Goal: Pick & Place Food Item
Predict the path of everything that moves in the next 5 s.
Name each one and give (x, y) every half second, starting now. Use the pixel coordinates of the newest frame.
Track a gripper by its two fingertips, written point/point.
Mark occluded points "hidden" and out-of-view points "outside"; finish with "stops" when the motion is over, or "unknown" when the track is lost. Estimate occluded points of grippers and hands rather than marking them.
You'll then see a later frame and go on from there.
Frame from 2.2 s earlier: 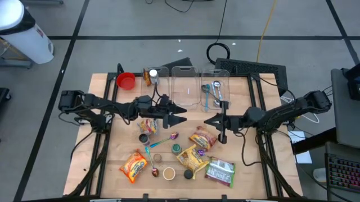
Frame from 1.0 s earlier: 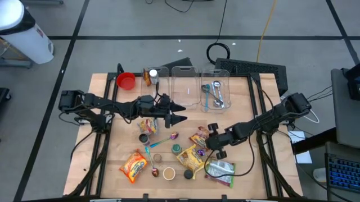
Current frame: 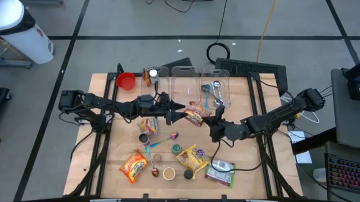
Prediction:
red snack bag: (196, 114) (197, 111) (197, 108) (192, 99) (181, 81) (182, 77) (177, 77) stops
robot's left gripper: (185, 106)/(187, 114) (185, 103)/(187, 110) (186, 105)/(187, 107) (185, 96)/(185, 96) (179, 75)/(179, 75) (179, 73)/(179, 73) (175, 72)/(175, 72) (175, 75)/(175, 76) (170, 73)/(173, 76) (167, 72)/(175, 78) (177, 86)/(181, 95)
robot's right gripper: (202, 118)/(202, 118) (203, 113)/(203, 113) (202, 112)/(202, 112) (200, 115)/(201, 113) (204, 119)/(207, 112) (205, 119)/(207, 113) (206, 119)/(208, 113) (206, 119)/(208, 113) (206, 119)/(208, 113) (206, 119)/(208, 113) (206, 137)/(206, 131)

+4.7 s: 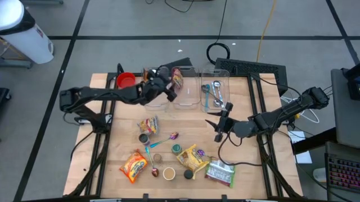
green and purple snack pouch: (220, 172) (220, 172) (220, 172) (220, 172) (220, 172) (220, 172) (217, 168) (213, 151) (209, 133) (205, 117) (195, 105)
robot's left gripper: (167, 75)/(175, 83) (177, 88)/(182, 97) (177, 88)/(182, 97) (177, 88)/(182, 97) (177, 88)/(182, 97) (177, 88)/(182, 97) (177, 88)/(182, 97) (181, 87)/(186, 96) (186, 92)/(190, 101) (190, 100)/(193, 110) (186, 103)/(191, 114)
robot's right gripper: (206, 119)/(208, 114) (210, 151)/(207, 142) (233, 165)/(234, 158) (233, 166)/(235, 162) (233, 166)/(234, 164) (233, 165)/(233, 165) (223, 159)/(223, 159) (220, 143)/(220, 143) (214, 118)/(214, 118) (204, 107)/(204, 107) (196, 95)/(196, 95)

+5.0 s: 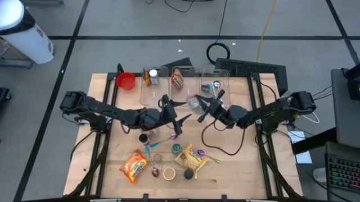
green and purple snack pouch: (195, 105) (194, 112) (193, 120) (193, 120) (193, 120) (192, 122) (192, 122) (192, 123) (193, 125) (200, 126) (199, 122)
robot's left gripper: (186, 103)/(191, 114) (183, 103)/(188, 113) (187, 108)/(190, 119) (186, 107)/(190, 118) (186, 107)/(190, 118) (186, 108)/(189, 118) (186, 108)/(189, 118) (186, 108)/(189, 118) (186, 108)/(189, 118) (189, 113)/(191, 125) (191, 121)/(190, 133)
robot's right gripper: (196, 95)/(196, 95) (189, 105)/(189, 105) (199, 126)/(200, 119) (196, 122)/(197, 115) (196, 126)/(197, 120) (196, 125)/(196, 124) (196, 127)/(196, 121) (196, 126)/(196, 124) (194, 127)/(194, 127) (202, 124)/(202, 124) (203, 119)/(203, 119)

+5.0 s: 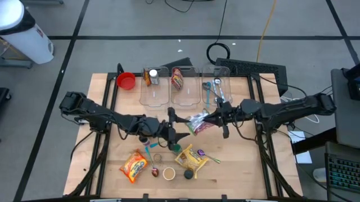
green and purple snack pouch: (199, 122) (197, 121) (197, 121) (182, 111) (183, 81) (187, 73) (185, 76) (183, 80) stops
robot's left gripper: (191, 121)/(190, 133) (190, 121)/(190, 128) (190, 123)/(190, 124) (178, 99)/(178, 100) (175, 70)/(175, 70) (183, 64)/(183, 64) (179, 73)/(179, 73) (173, 70)/(174, 70) (172, 66)/(176, 68) (176, 78)/(182, 84) (170, 105)/(171, 114)
robot's right gripper: (203, 119)/(203, 119) (201, 118)/(201, 118) (201, 118)/(201, 117) (206, 121)/(205, 114) (208, 131)/(207, 125) stops

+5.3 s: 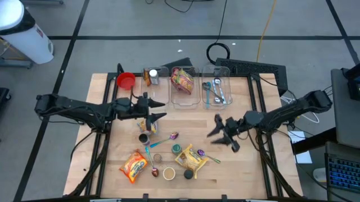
iridescent purple spoon: (208, 156) (208, 156) (208, 156) (208, 156) (211, 150) (212, 141) (208, 120) (212, 101) (216, 90) (215, 92) (215, 93)
robot's right gripper: (210, 143)/(207, 137) (208, 156)/(207, 146) (209, 158)/(209, 151) (211, 153)/(212, 149) (217, 148)/(217, 148) (212, 142)/(212, 142) (206, 123)/(206, 123) (215, 87)/(215, 87) (216, 89)/(216, 89) (213, 86)/(217, 84) (200, 115)/(199, 109)

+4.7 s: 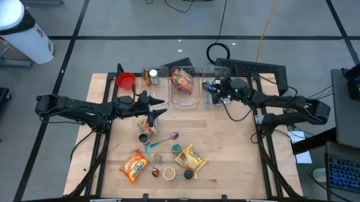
yellow snack bag: (191, 160) (191, 160) (191, 160) (190, 160) (196, 155) (205, 147) (203, 140) (205, 125) (201, 121) (199, 129) (199, 130)
robot's left gripper: (165, 101)/(167, 109) (165, 100)/(167, 109) (165, 101)/(167, 108) (165, 101)/(167, 108) (165, 101)/(167, 108) (166, 99)/(168, 106) (188, 116)/(187, 126) (192, 118)/(192, 129) (192, 114)/(195, 125) (193, 115)/(195, 125) (192, 112)/(195, 122)
robot's right gripper: (207, 89)/(211, 86) (198, 137)/(197, 129) (204, 160)/(202, 151) (205, 160)/(204, 155) (205, 154)/(205, 154) (205, 140)/(205, 140) (204, 135)/(204, 135) (207, 110)/(207, 110) (205, 101)/(205, 101) (200, 118)/(200, 116) (201, 138)/(203, 129)

